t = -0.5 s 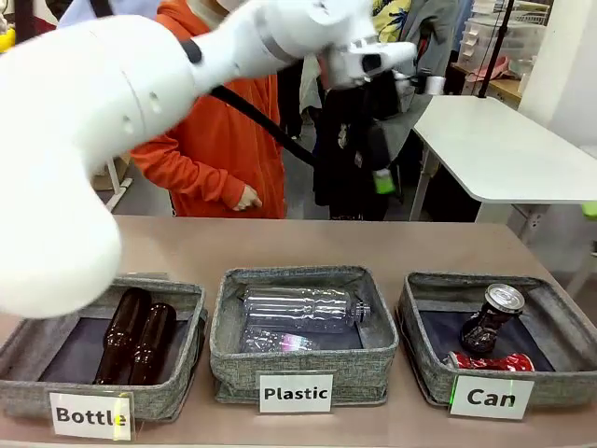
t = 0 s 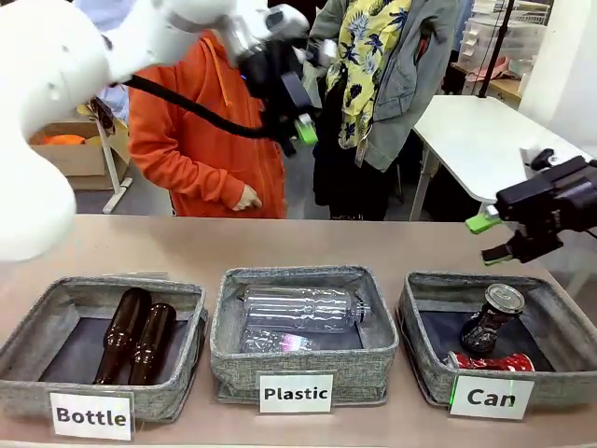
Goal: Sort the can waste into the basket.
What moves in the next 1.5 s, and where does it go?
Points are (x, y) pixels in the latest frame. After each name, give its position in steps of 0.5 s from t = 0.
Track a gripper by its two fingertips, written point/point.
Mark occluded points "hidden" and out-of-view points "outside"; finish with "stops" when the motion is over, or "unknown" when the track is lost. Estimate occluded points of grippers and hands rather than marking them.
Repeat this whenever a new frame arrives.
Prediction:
robot's left gripper: (311, 145)/(296, 159) (217, 127)/(210, 167) (101, 218)/(103, 254) (83, 265)/(80, 296)
robot's right gripper: (484, 260)/(470, 227) (444, 235)/(434, 196) (435, 234)/(426, 194) (431, 247)/(424, 204)

